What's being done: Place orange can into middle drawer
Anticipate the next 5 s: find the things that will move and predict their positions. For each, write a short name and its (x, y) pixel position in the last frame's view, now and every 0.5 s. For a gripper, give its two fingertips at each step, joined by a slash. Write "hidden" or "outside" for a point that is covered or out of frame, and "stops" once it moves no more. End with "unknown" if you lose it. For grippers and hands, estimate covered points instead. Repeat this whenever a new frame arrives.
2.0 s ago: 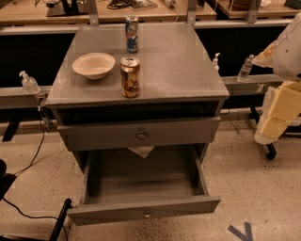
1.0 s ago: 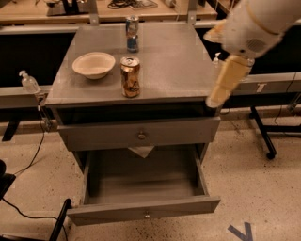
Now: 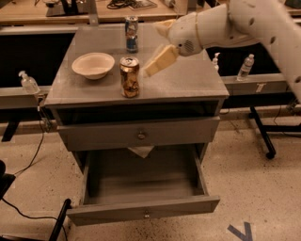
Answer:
orange can: (130, 77) (130, 77) (130, 77) (129, 78) (123, 81) (131, 72) (148, 58) (159, 72) (151, 86) (132, 108) (96, 131)
robot gripper: (145, 73)/(155, 26) (134, 77)/(149, 36) (129, 79)/(147, 42) (120, 78)/(134, 50) (109, 76)/(113, 59) (116, 67)/(118, 50) (132, 54)/(133, 36) (145, 69)/(146, 50) (140, 82)/(143, 63) (122, 103)/(128, 85) (86, 128)/(92, 109)

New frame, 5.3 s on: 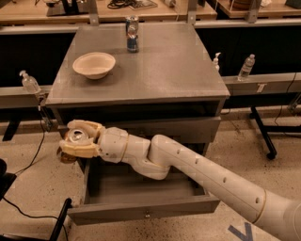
orange can: (72, 146) (87, 153) (103, 160) (114, 165) (114, 166) (116, 173) (116, 176) (121, 178) (125, 179) (129, 175) (131, 172)
robot gripper: (61, 145)/(69, 125) (73, 151)/(82, 132) (89, 159)/(97, 140) (101, 164)/(108, 147) (102, 165)/(109, 149) (103, 173)/(110, 158) (104, 176)/(111, 161) (108, 179)/(115, 163) (112, 180)/(119, 164) (117, 175)/(124, 160) (119, 172)/(127, 158)

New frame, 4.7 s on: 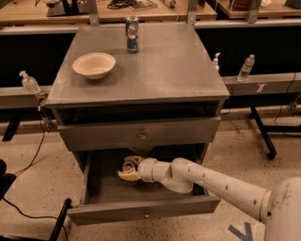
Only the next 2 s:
robot gripper: (119, 173)/(125, 159) (120, 172)/(127, 157) (122, 176)/(132, 155) (124, 183)/(139, 153) (127, 190)/(146, 152)

